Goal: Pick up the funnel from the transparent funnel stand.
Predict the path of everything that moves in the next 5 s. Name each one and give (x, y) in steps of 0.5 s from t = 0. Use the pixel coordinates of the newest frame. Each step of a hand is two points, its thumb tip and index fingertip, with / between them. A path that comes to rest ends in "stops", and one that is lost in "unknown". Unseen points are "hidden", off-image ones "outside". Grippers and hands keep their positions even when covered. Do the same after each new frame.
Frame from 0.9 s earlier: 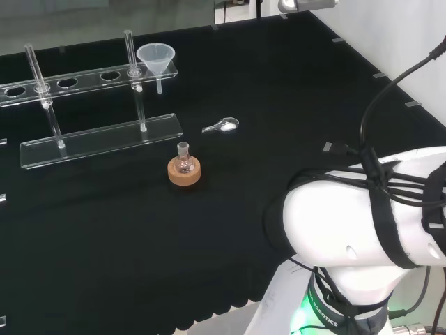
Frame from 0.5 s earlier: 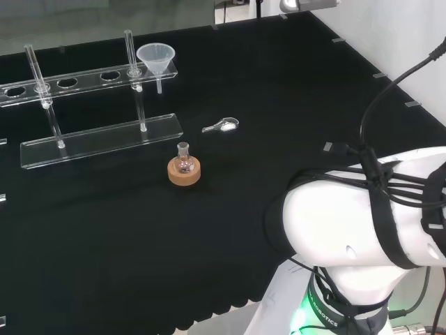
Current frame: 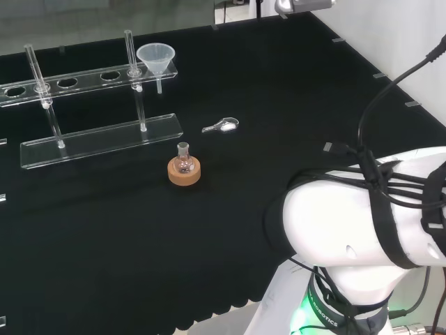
white robot hand: outside outside outside outside outside (167, 30)/(193, 4) (158, 43)/(179, 12) (150, 56)/(165, 19) (145, 63)/(159, 28) (145, 68)/(160, 37) (145, 73)/(161, 45)

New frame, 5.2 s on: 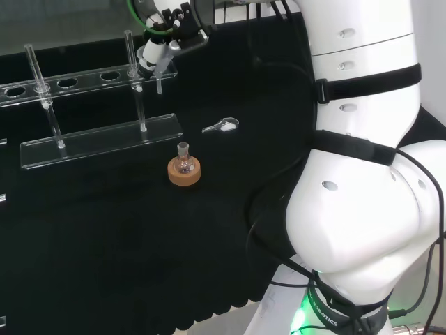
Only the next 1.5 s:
translucent plastic funnel: (157, 62) (156, 59) (154, 44) (153, 29)
white robot hand: (145, 75)/(162, 49) (147, 73)/(161, 48) (145, 60)/(159, 35) (143, 45)/(158, 20)

